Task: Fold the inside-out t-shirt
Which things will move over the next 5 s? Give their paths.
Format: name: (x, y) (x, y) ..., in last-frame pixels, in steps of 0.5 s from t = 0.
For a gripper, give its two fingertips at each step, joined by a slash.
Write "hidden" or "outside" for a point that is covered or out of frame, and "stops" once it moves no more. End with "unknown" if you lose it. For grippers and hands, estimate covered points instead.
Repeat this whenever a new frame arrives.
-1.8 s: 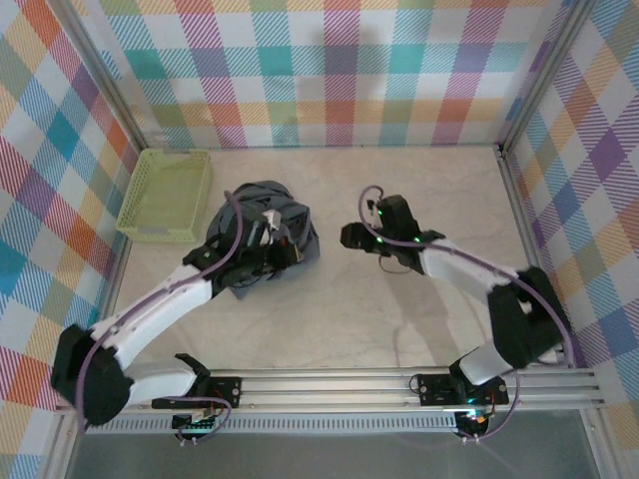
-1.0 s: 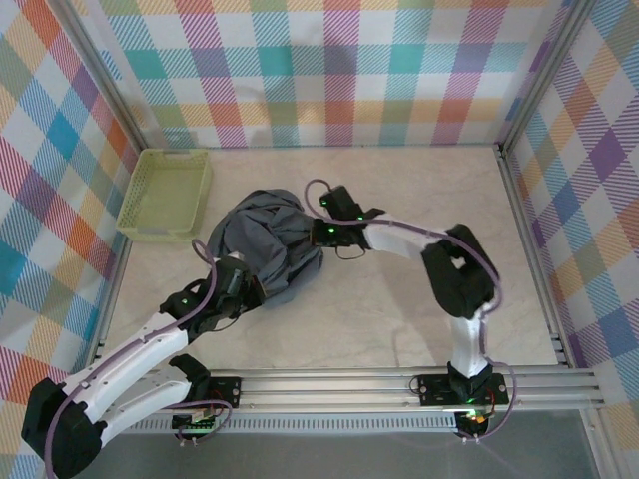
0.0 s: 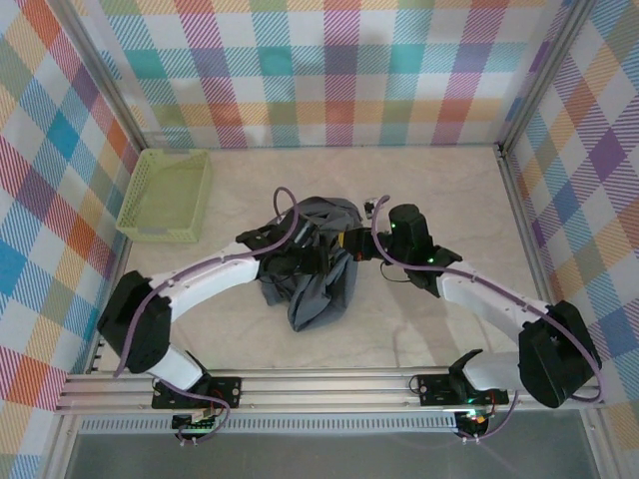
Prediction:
gray t-shirt: (312, 261) (314, 266) (317, 271) (319, 274) (324, 272) (336, 264) (330, 270) (326, 273) (325, 272) (324, 271) (321, 267)
robot's left gripper: (299, 264)/(322, 262) (273, 248)/(273, 248) (253, 279)/(280, 275) (310, 261)/(336, 266) (323, 261)/(323, 261) (296, 238)/(296, 238) (267, 269)/(267, 269) (276, 252)/(302, 253) (307, 265)/(330, 266) (324, 267)/(326, 267) (314, 240)/(314, 240)
robot's right gripper: (341, 236)/(341, 236) (374, 220)/(375, 220) (366, 236)/(366, 236) (359, 239)/(360, 239) (365, 236)/(365, 236) (394, 205)/(394, 205) (369, 226)/(389, 229) (355, 270)/(375, 269) (361, 284)/(383, 286) (345, 278)/(360, 280) (368, 277)/(369, 277)

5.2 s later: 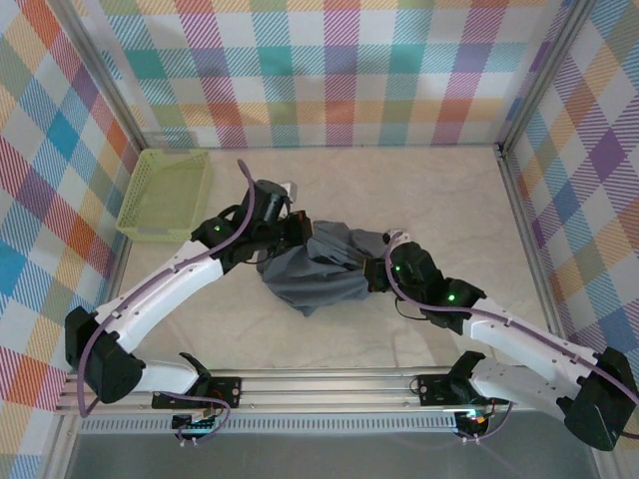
gray t-shirt: (319, 264) (322, 268) (324, 271) (324, 272) (323, 271) (323, 270) (329, 272) (332, 276) (332, 275) stops
robot's left gripper: (307, 227)/(307, 226) (302, 234)/(303, 234) (303, 231)/(303, 231) (302, 227)/(302, 227) (304, 226)/(304, 226) (312, 232)/(318, 231) (293, 252)/(311, 252) (307, 270)/(320, 271) (309, 276)/(322, 277) (295, 286)/(304, 288) (284, 286)/(291, 287)
robot's right gripper: (368, 264)/(370, 264) (356, 282)/(367, 278) (313, 277)/(324, 272) (311, 264)/(314, 262) (326, 252)/(326, 252) (348, 257)/(349, 257) (336, 249)/(336, 248) (332, 257)/(340, 255) (340, 266)/(340, 266) (347, 252)/(348, 252) (366, 239)/(366, 239)

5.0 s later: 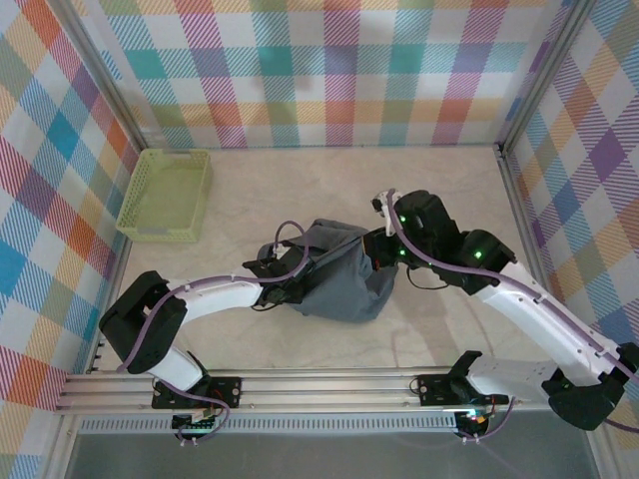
robot's left gripper: (284, 286)/(291, 287) (287, 268)/(303, 269) (314, 262)/(332, 263) (329, 260)/(337, 260) (316, 269)/(316, 269) (310, 272)/(310, 272) (305, 272)/(305, 272) (304, 273)/(305, 273) (304, 274)/(304, 274) (300, 272)/(301, 272) (297, 266)/(318, 269)
robot's right gripper: (366, 239)/(366, 239) (330, 257)/(344, 253) (361, 282)/(375, 278) (362, 275)/(366, 274) (375, 264)/(375, 264) (375, 262)/(376, 262) (350, 280)/(361, 276) (343, 281)/(357, 277) (340, 277)/(347, 276) (352, 264)/(352, 264) (345, 275)/(345, 275)

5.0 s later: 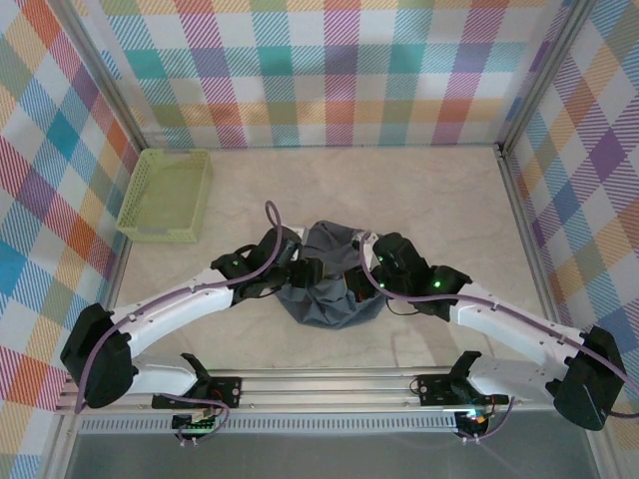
robot's left gripper: (298, 266)/(318, 269) (323, 273)/(336, 277) (331, 266)/(331, 266) (330, 255)/(330, 255) (324, 265)/(330, 266) (327, 277)/(343, 281) (337, 283)/(350, 287) (334, 285)/(334, 285) (306, 296)/(307, 296) (298, 296)/(298, 296) (297, 288)/(297, 288)
robot's right gripper: (345, 276)/(346, 275) (345, 283)/(345, 282) (346, 285)/(360, 279) (346, 272)/(361, 268) (351, 275)/(366, 272) (356, 269)/(356, 269) (350, 268)/(350, 268) (358, 262)/(359, 262) (368, 262)/(370, 262) (345, 286)/(360, 278) (331, 284)/(338, 281)

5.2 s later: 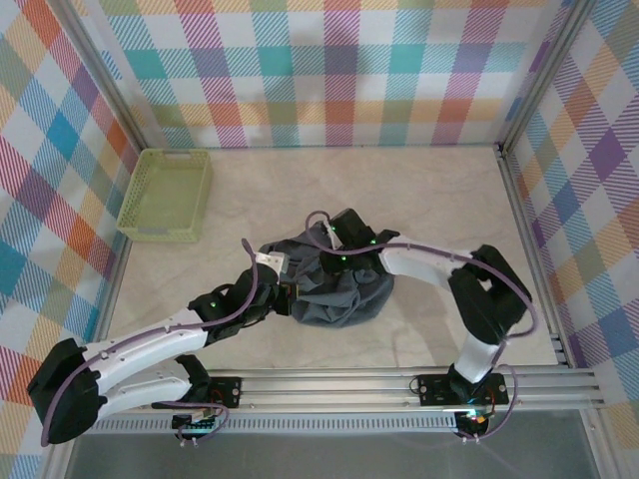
robot's left gripper: (294, 286)/(294, 286) (287, 286)/(287, 286) (287, 286)/(287, 286) (288, 286)/(289, 286) (275, 274)/(297, 277) (284, 268)/(307, 272) (284, 270)/(307, 274) (300, 271)/(303, 272) (298, 259)/(298, 259) stops
robot's right gripper: (324, 263)/(330, 261) (319, 271)/(332, 264) (324, 284)/(334, 278) (329, 271)/(330, 271) (327, 277)/(339, 274) (331, 273)/(332, 273) (323, 260)/(324, 260) (325, 259)/(326, 259) (337, 269)/(352, 265) (330, 282)/(345, 275) (343, 279)/(344, 279)

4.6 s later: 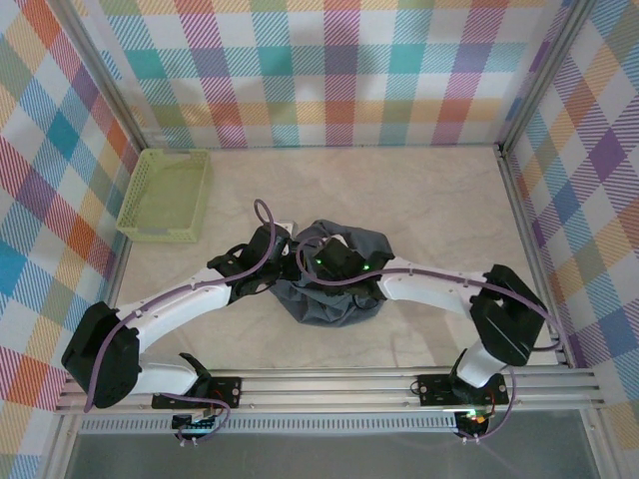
robot's left gripper: (299, 259)/(300, 259) (298, 261)/(298, 261) (303, 269)/(303, 269) (330, 287)/(331, 287) (340, 293)/(340, 293) (347, 298)/(347, 298) (348, 296)/(348, 296) stops
robot's right gripper: (328, 279)/(343, 273) (342, 277)/(343, 277) (358, 296)/(358, 296) (375, 311)/(393, 309) (358, 312)/(387, 308) (357, 286)/(388, 290) (362, 305)/(384, 307) (378, 316)/(394, 319) (356, 310)/(371, 311) (366, 311)/(368, 311) (399, 333)/(401, 334)

